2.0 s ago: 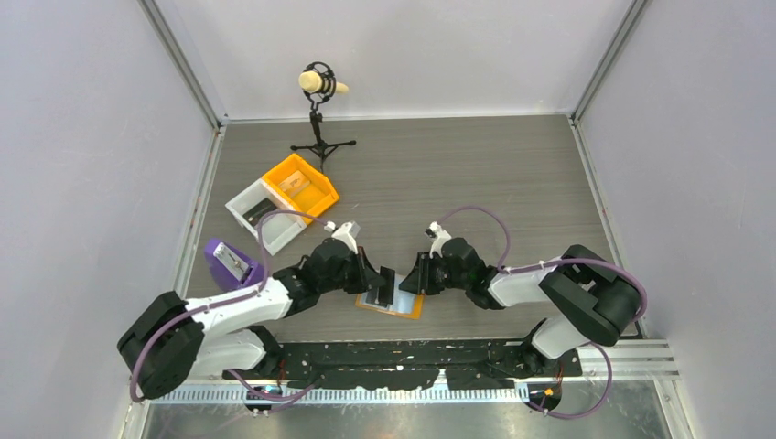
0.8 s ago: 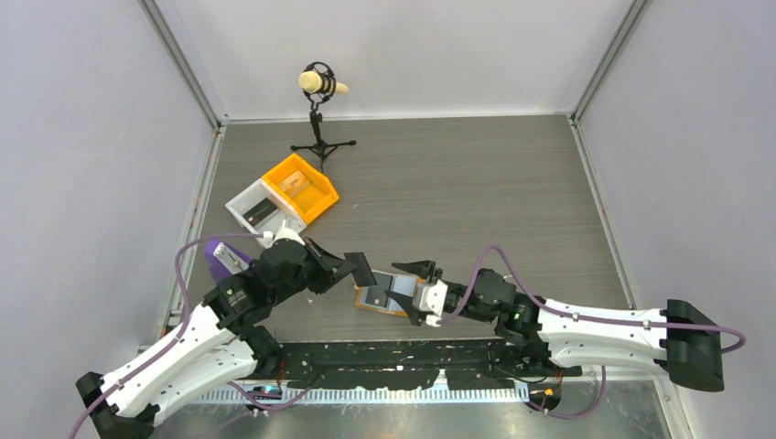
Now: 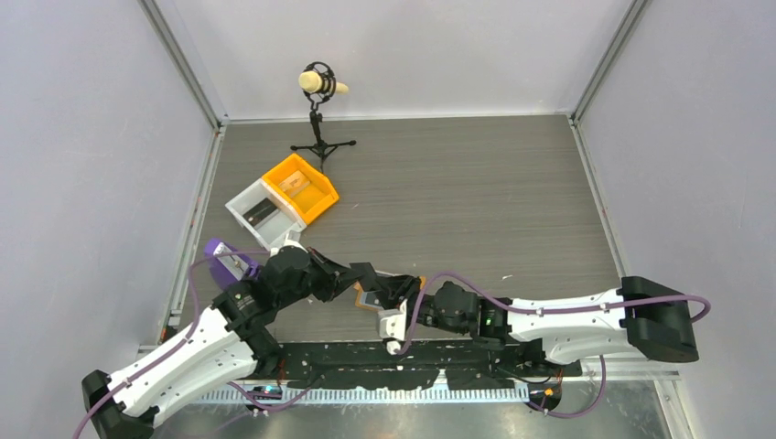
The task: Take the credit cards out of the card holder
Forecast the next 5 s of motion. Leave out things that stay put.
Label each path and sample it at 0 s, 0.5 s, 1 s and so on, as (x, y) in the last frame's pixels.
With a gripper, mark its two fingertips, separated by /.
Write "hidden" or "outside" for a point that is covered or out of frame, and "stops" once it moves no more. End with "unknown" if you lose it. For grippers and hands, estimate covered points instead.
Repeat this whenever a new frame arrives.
black credit card: (365, 275) (375, 272) (393, 256) (391, 277) (388, 291) (386, 302) (386, 272) (392, 261) (397, 294) (398, 308) (397, 308)
robot's left gripper: (360, 274)/(361, 273) (347, 269)/(359, 256) (339, 257)/(359, 261) (354, 261)/(371, 272) (378, 266)/(389, 280) (393, 282)/(393, 283) (382, 253)/(383, 254) (384, 241)/(384, 241) (367, 258)/(377, 267) (382, 287)/(389, 293) (390, 295)/(390, 295)
robot's right gripper: (374, 289)/(374, 278) (382, 276)/(382, 274) (406, 256)/(407, 255) (407, 270)/(407, 269) (400, 291)/(400, 290) (397, 291)/(397, 291) (397, 280)/(401, 267) (395, 264)/(395, 262) (401, 299)/(401, 298) (403, 311)/(403, 310) (401, 312)/(401, 312)

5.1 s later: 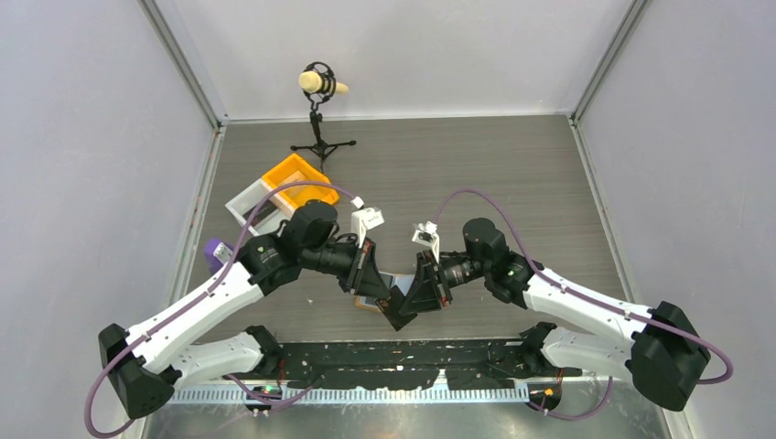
black credit card: (396, 308) (360, 247) (281, 209) (261, 206) (258, 203) (257, 199) (259, 199) (259, 200) (259, 205) stops
robot's left gripper: (389, 293)/(390, 294) (355, 242)/(356, 242) (273, 206)/(274, 205) (244, 201)/(244, 201) (251, 192)/(251, 192) (253, 194)/(253, 193) (251, 193)/(252, 192) (250, 195)/(253, 192) (245, 194)/(252, 189) (240, 190)/(250, 182) (265, 199)/(271, 196)
robot's right gripper: (401, 312)/(400, 309) (406, 300)/(408, 270) (412, 284)/(422, 258) (409, 286)/(421, 263) (406, 288)/(419, 266) (401, 284)/(415, 263) (400, 282)/(415, 262) (400, 282)/(415, 262) (400, 280)/(415, 260) (400, 274)/(417, 256) (401, 270)/(423, 259)

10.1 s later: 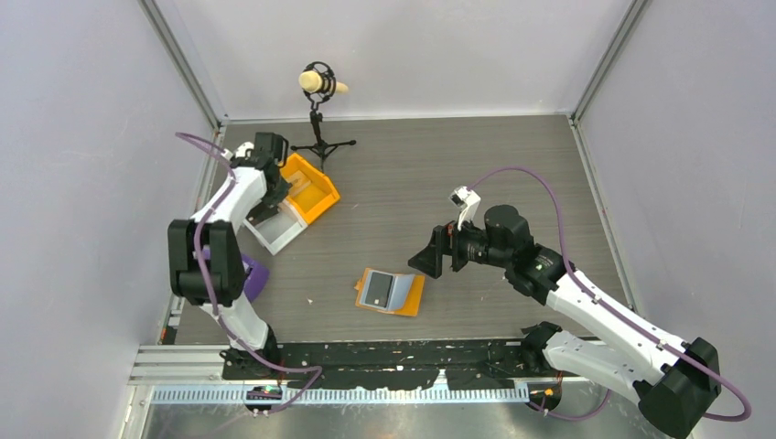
robot's left gripper: (278, 201)/(279, 200) (316, 216)/(325, 212) (362, 267)/(373, 268) (361, 280)/(366, 280) (362, 290)/(365, 290) (365, 290)/(367, 290) (367, 288)/(370, 288) (366, 289)/(371, 288) (369, 294)/(373, 293) (372, 292)/(374, 292) (375, 292)/(376, 292)
robot's right gripper: (410, 261)/(431, 248) (410, 271)/(427, 267) (405, 279)/(417, 278) (381, 286)/(390, 285) (387, 292)/(394, 292) (389, 295)/(394, 295) stops

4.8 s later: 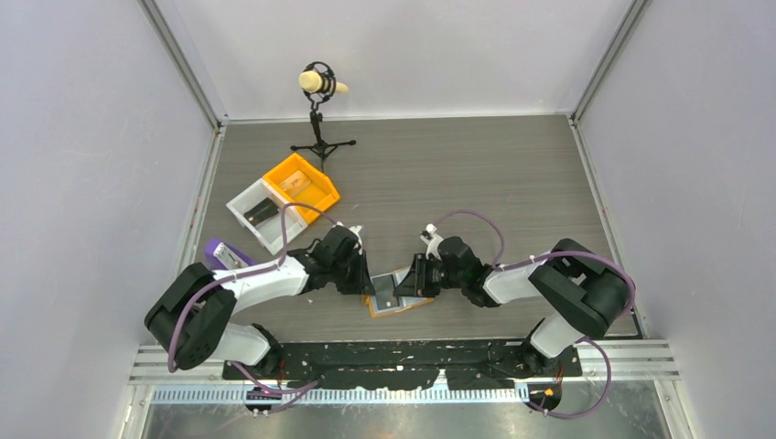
black credit card: (386, 292) (388, 291) (391, 290) (395, 290) (400, 290) (401, 291) (402, 291) (405, 288) (413, 281) (426, 266) (430, 253)
robot's left gripper: (373, 292)/(375, 292) (377, 290)/(378, 290) (379, 289)/(381, 289) (380, 289)/(383, 289) (382, 289)/(384, 289) (385, 290)/(387, 290) (385, 290)/(387, 289) (386, 287)/(389, 287) (387, 284)/(389, 284) (389, 278)/(395, 278) (396, 249)/(413, 249)
robot's right gripper: (393, 292)/(397, 293) (398, 293)/(399, 293) (402, 292)/(402, 292) (406, 291)/(407, 291) (411, 291)/(412, 291) (407, 290)/(412, 291) (407, 289)/(409, 290) (411, 284)/(414, 285) (418, 280)/(419, 281) (435, 263)/(436, 264) (435, 249)/(436, 249)

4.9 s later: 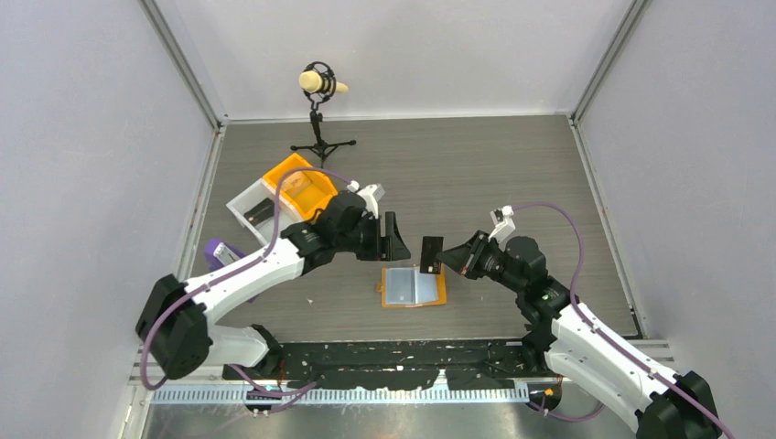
black credit card: (430, 255) (427, 249) (420, 258) (407, 285) (402, 297) (396, 278) (392, 258) (393, 249) (386, 243) (342, 219) (286, 204)
robot's left gripper: (390, 254)/(409, 254) (412, 254)/(423, 253) (420, 267)/(421, 267) (401, 296)/(401, 296) (401, 306)/(401, 306) (385, 291)/(396, 300) (370, 265)/(383, 272) (382, 259)/(383, 259) (378, 256)/(379, 256) (337, 224)/(338, 223) (276, 204)/(277, 204)
robot's right gripper: (438, 255)/(439, 255) (432, 243)/(433, 243) (427, 259)/(431, 257) (418, 277)/(422, 268) (413, 286)/(415, 281) (409, 274)/(409, 274) (408, 243)/(408, 243) (411, 241)/(411, 241) (412, 243)/(411, 243) (417, 258)/(422, 252) (418, 267)/(427, 260)

